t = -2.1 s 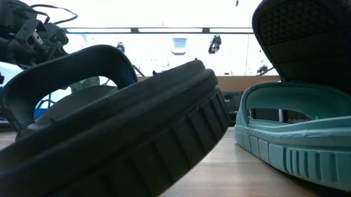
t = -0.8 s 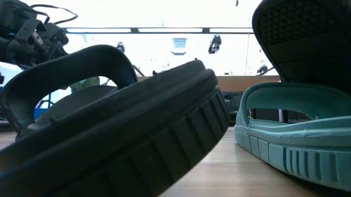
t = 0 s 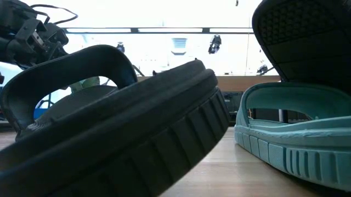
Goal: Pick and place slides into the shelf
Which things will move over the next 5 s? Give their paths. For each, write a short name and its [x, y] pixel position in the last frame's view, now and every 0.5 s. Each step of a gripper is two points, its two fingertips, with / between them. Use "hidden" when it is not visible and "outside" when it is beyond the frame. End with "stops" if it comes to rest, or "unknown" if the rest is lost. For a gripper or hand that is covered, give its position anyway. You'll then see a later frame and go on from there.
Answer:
black slide sandal: [317, 57] [317, 57] [317, 57] [317, 57] [317, 57] [317, 57] [317, 57] [317, 57] [317, 57] [316, 51] [294, 37]
robot's right gripper: [269, 56]/[269, 56] [269, 56]/[269, 56] [268, 56]/[268, 56] [268, 56]/[268, 56] [274, 24]/[274, 24] [260, 43]/[260, 44] [290, 54]/[300, 58] [344, 63]/outside [342, 83]/outside [348, 109]/outside [275, 59]/[275, 59]

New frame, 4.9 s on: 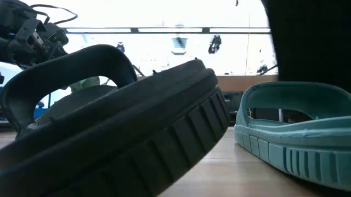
black slide sandal: [314, 41] [217, 19] [226, 41] [224, 62] [227, 64] [231, 66] stops
robot's left gripper: [89, 73]/[89, 73] [89, 73]/[89, 73] [89, 73]/[89, 73] [89, 73]/[89, 73] [94, 57]/[94, 57] [96, 50]/[96, 50] [96, 41]/[96, 41] [97, 45]/[97, 45] outside [85, 11]/[85, 11] [68, 48]/[68, 48]
robot's right gripper: [306, 82]/[306, 82] [216, 16]/[216, 16] [219, 46]/[219, 46] [219, 64]/[219, 64] [221, 71]/[221, 71] [221, 77]/[221, 75] [223, 75]/[225, 71] [216, 50]/[217, 48] [208, 30]/[212, 31] [209, 19]/[215, 23] [224, 4]/[230, 11]

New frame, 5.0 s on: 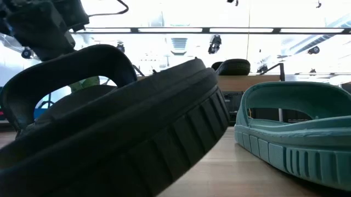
black slide sandal: [109, 127] [109, 127] [110, 128] [112, 129] [116, 131] [140, 134] [154, 123] [156, 1] [169, 20] [179, 42] [189, 56]
robot's left gripper: [68, 48]/[68, 48] [82, 63]/[82, 62] [95, 73]/[89, 59] [81, 81]/[76, 70] [72, 83]/[65, 70] [77, 79]/[70, 66] [72, 54]/[72, 53] outside outside [172, 20]/[172, 20] [174, 41]/[174, 41]
robot's right gripper: [224, 4]/[230, 11] outside/[247, 1] [252, 3]/[255, 9] [252, 6]/[254, 11] [249, 8]/[252, 13] [249, 8]/[252, 13] [250, 12]/[253, 16] outside/[245, 4] outside outside/[241, 3] [229, 10]/[240, 12]

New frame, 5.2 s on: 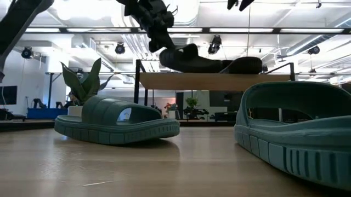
black slide sandal: [193, 60] [188, 68] stops
robot's left gripper: [174, 48]/[174, 48] [171, 51]/[173, 47] [157, 53]/[160, 48] [145, 63]/[148, 59] [147, 60]/[149, 55] [153, 59]/[155, 54] [152, 59]/[155, 55] [156, 67]/[159, 63] [152, 75]/[155, 73] [152, 77]/[155, 74] [155, 84]/[158, 80]
robot's right gripper: [231, 15]/[241, 16] [237, 18]/[247, 19] [213, 38]/[223, 40] [214, 70]/[218, 70] [213, 75]/[213, 75] [211, 72]/[211, 72] [216, 55]/[216, 55] [219, 49]/[219, 49] [220, 50]/[220, 50] [220, 53]/[220, 53] [219, 59]/[219, 59]

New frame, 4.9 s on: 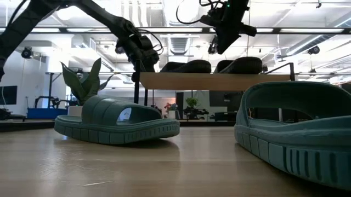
black slide sandal: [239, 66] [239, 66] [239, 66] [239, 66] [239, 66] [239, 66] [239, 66] [236, 66] [234, 65] stops
robot's left gripper: [154, 85]/[157, 81] [158, 83]/[161, 79] [171, 77]/[173, 73] [169, 72]/[171, 67] [159, 70]/[161, 65] [162, 71]/[164, 66] [165, 82]/[167, 77] [169, 80]/[172, 76] [165, 82]/[168, 76] [164, 69]/[166, 63] [192, 56]/[194, 49]
robot's right gripper: [219, 58]/[220, 58] [218, 62]/[218, 62] [218, 62]/[218, 62] [228, 58]/[228, 58] [252, 68]/[252, 68] [249, 81]/[249, 81] [242, 82]/[242, 82] [237, 83]/[237, 83] [234, 82]/[234, 82] [256, 73]/[256, 73] [267, 75]/[267, 75]

